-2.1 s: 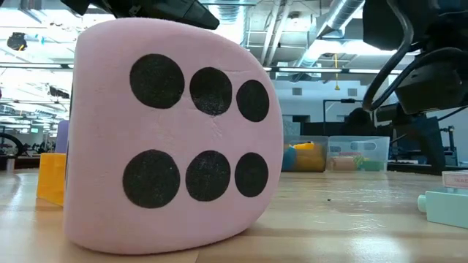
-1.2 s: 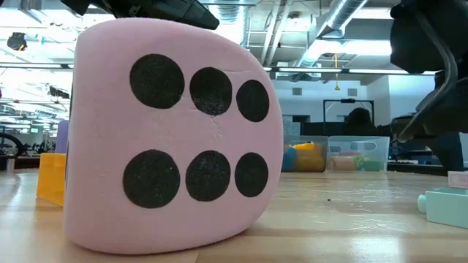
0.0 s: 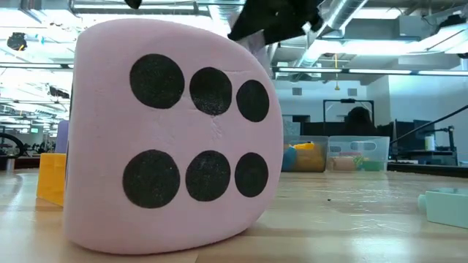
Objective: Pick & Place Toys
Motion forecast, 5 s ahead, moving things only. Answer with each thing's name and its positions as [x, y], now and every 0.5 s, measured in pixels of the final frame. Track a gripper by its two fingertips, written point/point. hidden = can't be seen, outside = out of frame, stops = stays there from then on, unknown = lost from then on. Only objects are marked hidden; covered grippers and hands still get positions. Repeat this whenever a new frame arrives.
robot's left gripper: outside outside outside [171, 0]/outside [167, 37]/[158, 13] [112, 132]/[104, 121] [54, 162]/[54, 162] [148, 143]/[148, 143] [118, 147]/[118, 147] [131, 138]/[131, 138] [138, 181]/[138, 181]
robot's right gripper: [233, 38]/[254, 45] [237, 82]/[258, 85] [232, 85]/[251, 96] [220, 79]/[237, 91] [217, 23]/[240, 40] outside/[278, 23] [260, 17]/[284, 42] [255, 21]/[280, 47] [259, 23]/[283, 48] stops

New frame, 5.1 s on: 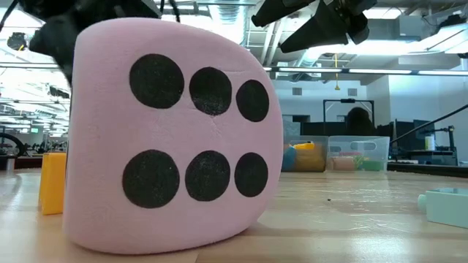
robot's left gripper: [157, 176]/[157, 176] [191, 156]/[191, 156] [193, 154]/[193, 154] [175, 173]/[175, 173] [176, 176]/[176, 176] [178, 175]/[178, 175] stops
robot's right gripper: [258, 24]/[282, 49] [282, 59]/[298, 65] [302, 116]/[316, 125] [241, 175]/[261, 162] [237, 182]/[259, 173] [232, 180]/[253, 167] [229, 177]/[250, 160] [234, 180]/[259, 168] [236, 180]/[262, 170] [235, 181]/[261, 172] [233, 183]/[258, 173]

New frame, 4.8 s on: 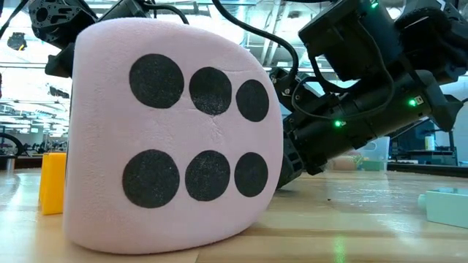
robot's left gripper: [179, 174]/[179, 174] [179, 174]/[179, 174] [179, 174]/[179, 174] [181, 176]/[181, 176] [186, 172]/[186, 172] [188, 142]/[188, 142] [169, 74]/[169, 74] [170, 89]/[170, 89] [169, 107]/[169, 107] [162, 118]/[161, 115] [150, 79]/[131, 55]
robot's right gripper: [234, 181]/[260, 172] [230, 186]/[259, 174] [227, 184]/[257, 173] [221, 192]/[248, 181] [213, 187]/[241, 182] [223, 177]/[243, 170] [239, 88]/[262, 90] [232, 101]/[251, 113] [219, 100]/[238, 111] [236, 96]/[257, 108] [293, 94]/[300, 125]

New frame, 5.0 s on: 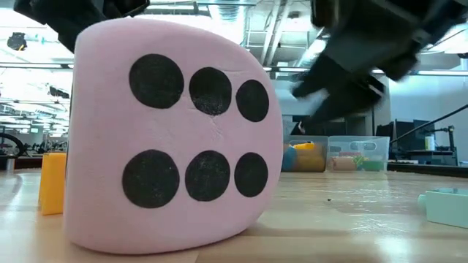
mint green toy block: [450, 207] [450, 207] [450, 207] [450, 207] [423, 127] [351, 58] [298, 64] [333, 131] [348, 154] [355, 155] [360, 155]
clear plastic bin: [358, 153] [358, 153] [358, 153] [358, 153] [358, 153] [358, 153] [358, 153] [358, 153] [359, 153] [366, 153] [370, 153]
robot's left gripper: [150, 79]/[131, 55] [151, 72]/[127, 40] [153, 70]/[131, 36] [153, 69]/[132, 35] [152, 71]/[135, 35] [166, 76]/[157, 48] [168, 86]/[164, 65] [136, 120]/[134, 99] [148, 126]/[150, 107] [167, 98]/[166, 73] [167, 98]/[167, 73]
robot's right gripper: [293, 94]/[300, 125] [349, 151]/[378, 172] [451, 209]/outside outside [386, 153]/[404, 152] [309, 32]/[324, 35] [291, 65]/[300, 60] [327, 137]/[334, 130] [327, 143]/[335, 128] [305, 106]/[312, 85] [296, 60]/[311, 46]

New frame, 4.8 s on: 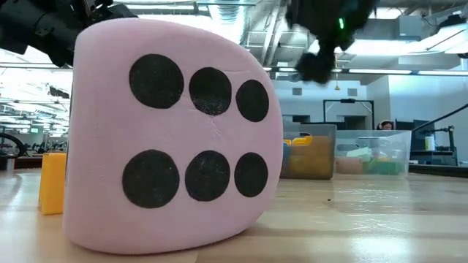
robot's left gripper: [167, 98]/[166, 73] [167, 98]/[167, 73] [167, 98]/[167, 73] [169, 103]/[170, 80] [167, 108]/[170, 86] [165, 110]/[167, 88] [164, 112]/[166, 91] [164, 112]/[166, 91] [164, 112]/[166, 91] [167, 108]/[169, 86] [171, 108]/[175, 87]
robot's right gripper: [304, 80]/[315, 61] [291, 45]/[304, 45] [286, 54]/[286, 54] [276, 147]/[276, 147] [278, 158]/[278, 158] [289, 156]/[289, 156] [304, 148]/[304, 148] [308, 147]/[308, 147] [342, 124]/[342, 124] [411, 137]/[411, 137] [413, 164]/[413, 164]

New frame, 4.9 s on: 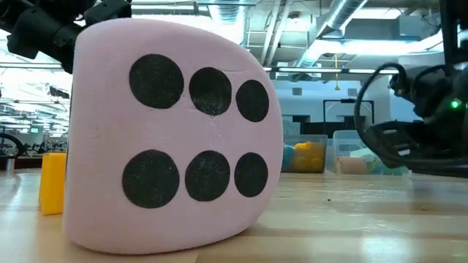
mint green toy block: [363, 154] [362, 154] [360, 154] [353, 154] stops
clear plastic bin: [372, 153] [371, 153] [367, 154] [361, 154] stops
robot's left gripper: [172, 108]/[176, 87] [171, 108]/[174, 86] [171, 108]/[174, 86] [171, 108]/[175, 87] [173, 105]/[173, 90] [181, 102]/[183, 97] [161, 135]/[166, 137] [153, 143]/[160, 145] [145, 147]/[154, 151] [161, 143]/[169, 141] [168, 142]/[172, 136]
robot's right gripper: [410, 164]/[410, 164] [407, 165]/[407, 165] [395, 164]/[395, 164] [380, 158]/[380, 158] [339, 123]/[339, 123] [293, 177]/[293, 177] [239, 173]/[239, 173] [240, 181]/[242, 181] [241, 184]/[247, 181] stops

